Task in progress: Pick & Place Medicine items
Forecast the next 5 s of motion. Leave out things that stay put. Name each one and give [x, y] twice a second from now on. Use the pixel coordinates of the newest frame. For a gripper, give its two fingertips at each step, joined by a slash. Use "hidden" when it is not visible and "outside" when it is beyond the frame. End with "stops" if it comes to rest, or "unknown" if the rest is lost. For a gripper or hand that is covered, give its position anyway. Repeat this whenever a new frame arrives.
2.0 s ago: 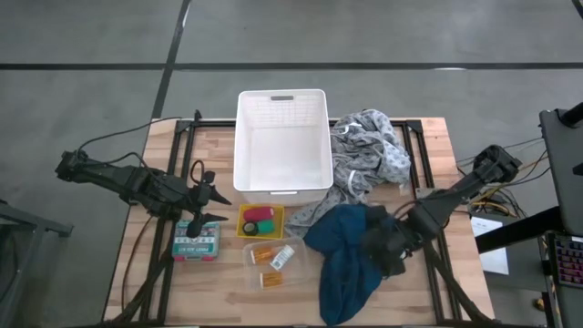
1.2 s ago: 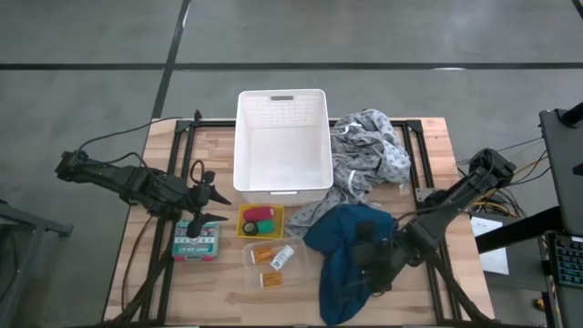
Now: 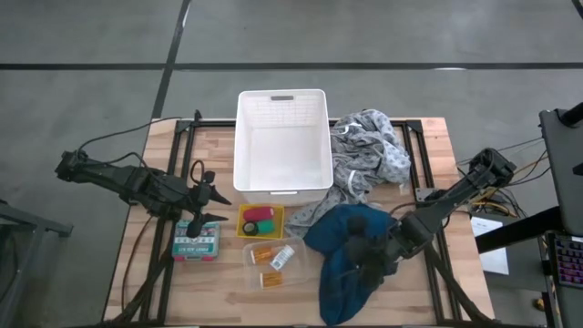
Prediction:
robot's right gripper: [347, 269]/[340, 241] [353, 282]/[333, 257] [366, 246]/[358, 223] [374, 235]/[364, 214] [375, 228]/[368, 215] [386, 227]/[383, 215] [377, 224]/[380, 214] [371, 227]/[371, 219] [366, 232]/[363, 222] [355, 245]/[353, 231] [348, 259]/[345, 240]

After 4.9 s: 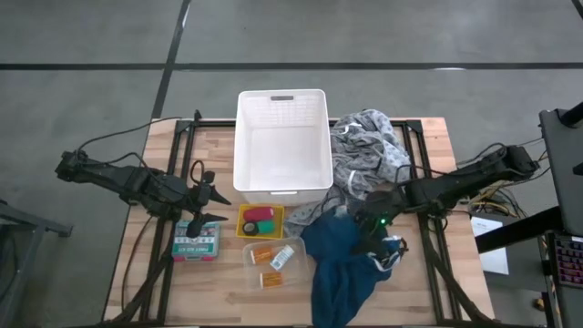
robot's right gripper: [349, 254]/[346, 236] [345, 273]/[341, 252] [336, 288]/[334, 264] [333, 305]/[331, 279] [332, 302]/[330, 277] [334, 303]/[332, 278] [333, 303]/[331, 277] [332, 302]/[329, 276] [333, 293]/[331, 277] [332, 286]/[332, 285] [333, 281]/[333, 281]

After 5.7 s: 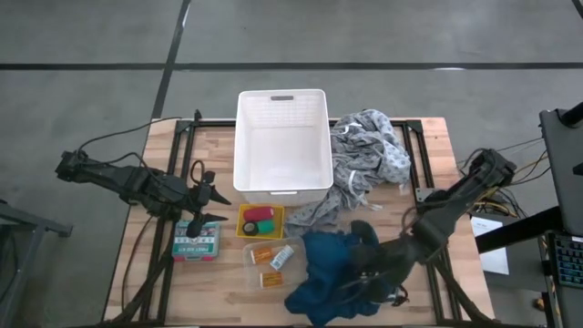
blue scrub garment: [338, 277] [335, 252] [348, 213] [327, 166] [297, 118] [274, 98] [279, 110] [286, 134] [286, 152] stops
robot's right gripper: [339, 265]/[339, 264] [350, 240]/[350, 240] [382, 200]/[381, 200] [378, 164]/[378, 164] [324, 100]/[324, 100] [284, 63]/[284, 62] [279, 82]/[279, 82] [282, 114]/[282, 114] [275, 148]/[275, 148] [274, 155]/[274, 154] [273, 158]/[275, 154]

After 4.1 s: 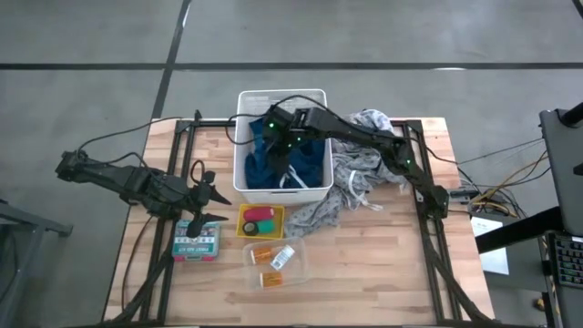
robot's right gripper: [274, 151]/[274, 151] [275, 155]/[275, 154] [273, 158]/[275, 153] [267, 159]/[275, 147] [266, 160]/[276, 144] [271, 147]/[281, 126] [295, 157]/[302, 131] [301, 198]/[304, 171] [319, 234]/[316, 208] [328, 241]/[325, 217] [325, 233]/[323, 211]

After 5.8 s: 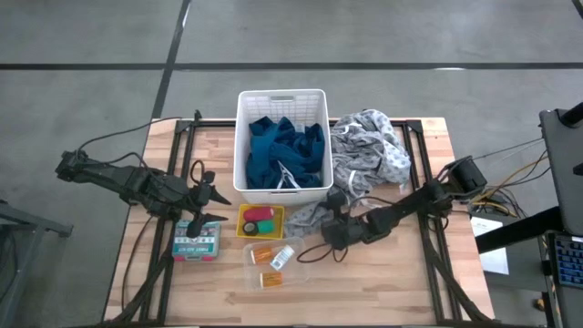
gray patterned hospital gown: [356, 168] [356, 168] [356, 168] [357, 169] [360, 171] [366, 170] [367, 161] [368, 155] stops
robot's right gripper: [321, 222]/[319, 204] [320, 217]/[319, 206] [320, 213]/[320, 211] [320, 213]/[320, 213] [341, 224]/[341, 224] [366, 204]/[366, 204] [377, 151]/[377, 151] [381, 115]/[381, 115] [382, 116]/[382, 116] [389, 122]/[389, 122] [385, 133]/[387, 131]

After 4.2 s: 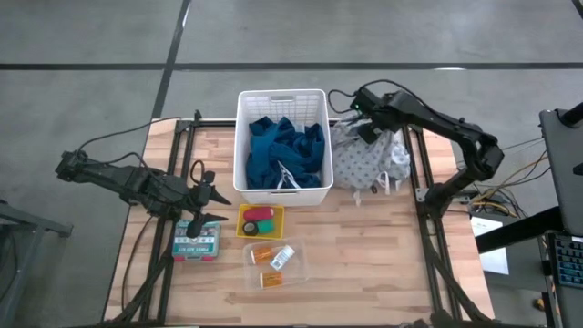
robot's right gripper: [385, 117]/[385, 117] [388, 127]/[388, 127] [383, 134]/[387, 131] [380, 134]/[387, 129] [382, 125]/[390, 120] [382, 119]/[391, 115] [373, 127]/[382, 124] [367, 124]/[375, 121] [368, 117]/[375, 114] [358, 137]/[362, 130] [355, 154]/[359, 143]

